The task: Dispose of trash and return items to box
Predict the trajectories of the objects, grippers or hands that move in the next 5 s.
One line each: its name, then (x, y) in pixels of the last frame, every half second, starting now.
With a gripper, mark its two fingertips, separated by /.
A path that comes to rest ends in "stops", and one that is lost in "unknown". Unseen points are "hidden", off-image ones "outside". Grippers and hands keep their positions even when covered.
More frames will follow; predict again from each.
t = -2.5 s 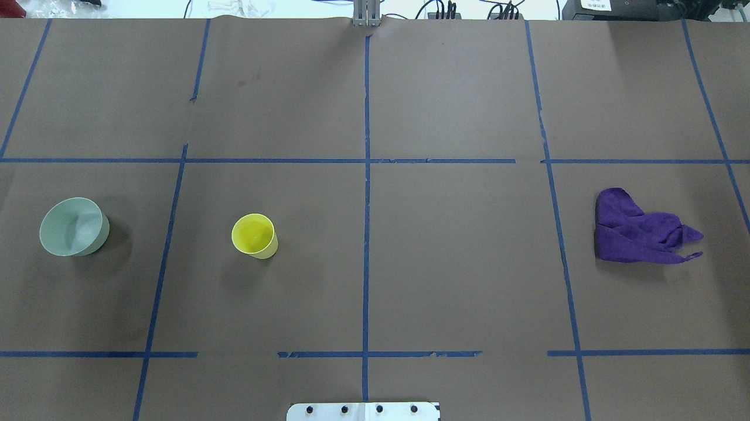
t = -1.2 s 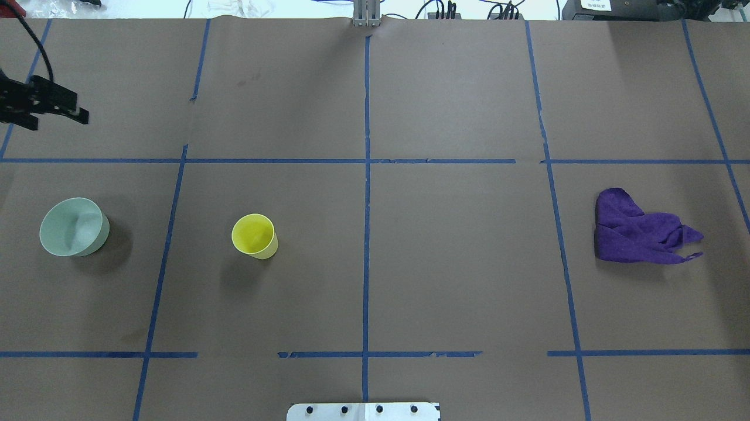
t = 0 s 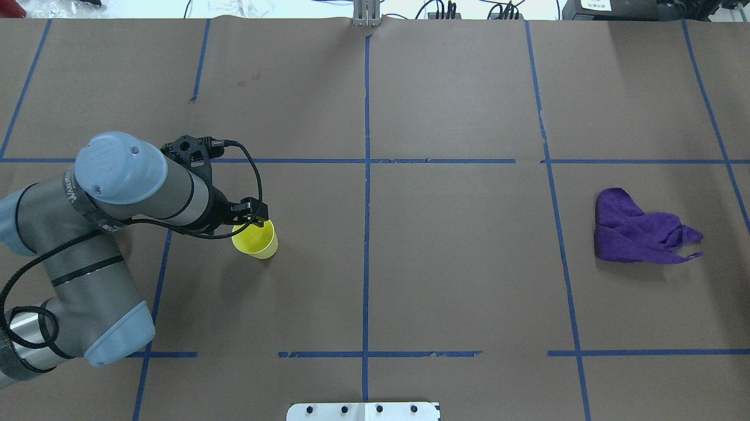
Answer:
yellow cup: (254, 236) (254, 236) (256, 231) (258, 221) (219, 175) (176, 136) (128, 117) (74, 105) hidden hidden hidden
purple cloth: (642, 230) (642, 230) (642, 230) (642, 230) (642, 230) (642, 231) (642, 233) (641, 234) (646, 229) (656, 220) (682, 206)
robot's left gripper: (214, 228)/(259, 222) (214, 240)/(259, 235) (232, 242)/(249, 240) (239, 226)/(241, 226) (208, 181)/(209, 181) (153, 136)/(154, 135) (108, 118)/(110, 118) (49, 101)/(51, 102) (29, 95)/(31, 95) outside outside
robot's right gripper: outside outside outside outside (678, 183)/(721, 191) (622, 227)/(663, 232) (622, 257)/(664, 259) (627, 269)/(663, 270) (647, 259)/(652, 259) (665, 231)/(665, 231) (714, 191)/(714, 191)

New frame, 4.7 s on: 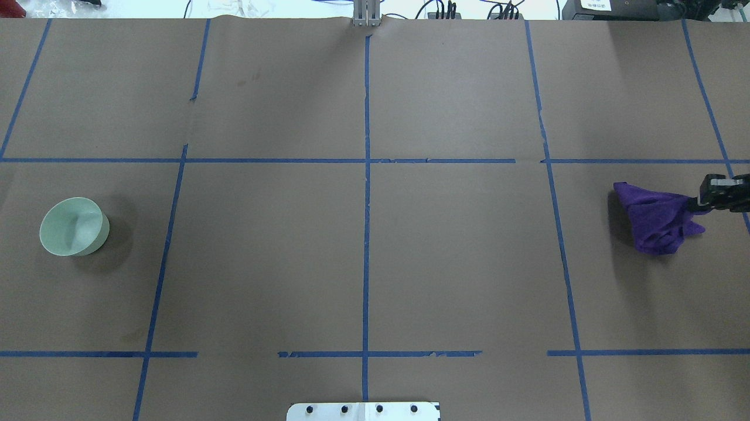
purple cloth: (660, 216) (694, 200) (710, 192) (747, 175) hidden hidden hidden hidden hidden hidden hidden
robot's right gripper: (682, 213)/(683, 213) (733, 181)/(734, 181) outside outside outside outside outside outside outside outside outside

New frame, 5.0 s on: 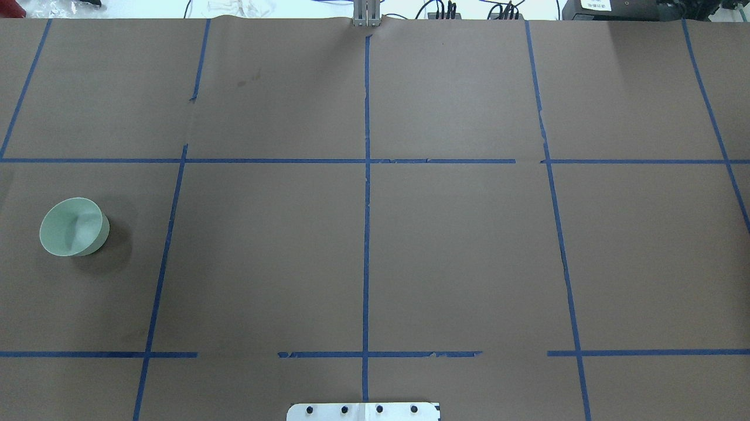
pale green bowl: (74, 227) (74, 227) (74, 227) (74, 227) (77, 227) (75, 226) (56, 212) (13, 170) hidden hidden hidden
robot's left gripper: outside outside/(43, 152) (15, 205)/(57, 208) (19, 222)/(59, 224) (35, 228)/(65, 230) (58, 229)/(59, 229) (36, 217)/(37, 217) outside outside outside outside

